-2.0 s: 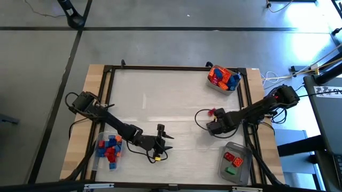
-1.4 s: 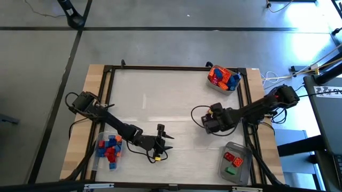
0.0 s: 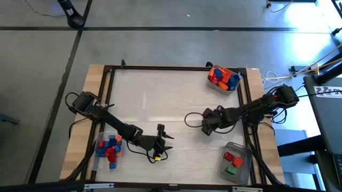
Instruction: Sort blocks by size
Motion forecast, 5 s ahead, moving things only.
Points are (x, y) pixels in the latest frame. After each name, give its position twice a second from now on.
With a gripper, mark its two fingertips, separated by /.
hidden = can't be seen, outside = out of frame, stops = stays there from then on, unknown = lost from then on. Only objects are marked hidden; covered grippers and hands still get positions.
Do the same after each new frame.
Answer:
small red block: hidden hidden hidden (203, 123) (209, 131) (219, 145) (225, 156) (225, 163) (224, 167) stops
robot's right gripper: (205, 122)/(211, 116) (202, 123)/(206, 116) (203, 123)/(206, 116) (203, 122)/(205, 118) (206, 130)/(207, 127) (216, 143)/(218, 139) (231, 162)/(234, 159) (231, 165)/(238, 159) (221, 163)/(227, 156) (215, 128)/(222, 121) (224, 118)/(233, 114)

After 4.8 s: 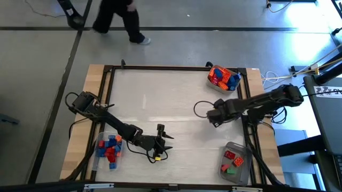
robot's right gripper: (220, 118)/(228, 112) (230, 118)/(237, 115) (233, 115)/(235, 114) (235, 116)/(236, 115) (232, 117)/(234, 116) (229, 118)/(230, 117) (213, 121)/(214, 120) (201, 126)/(202, 125) (198, 118)/(199, 117) (203, 120)/(206, 113) (205, 124)/(206, 115)

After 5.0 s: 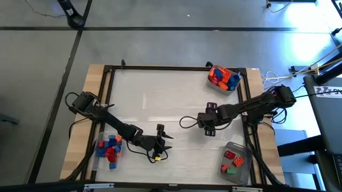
robot's left gripper: (173, 139)/(172, 146) (173, 139)/(172, 146) (173, 139)/(172, 146) (173, 139)/(172, 146) (173, 139)/(172, 146) (173, 139)/(172, 146) (174, 133)/(173, 141) (168, 122)/(167, 124) (151, 113)/(151, 114) (146, 107)/(146, 108) (139, 105)/(139, 106)
robot's right gripper: (205, 124)/(206, 115) (206, 126)/(207, 118) (206, 127)/(207, 123) (215, 142)/(216, 138) (231, 156)/(233, 151) (233, 158)/(237, 150) (210, 136)/(211, 130) (199, 117)/(199, 117) (206, 111)/(206, 111) (214, 113)/(214, 112) (215, 111)/(215, 111)

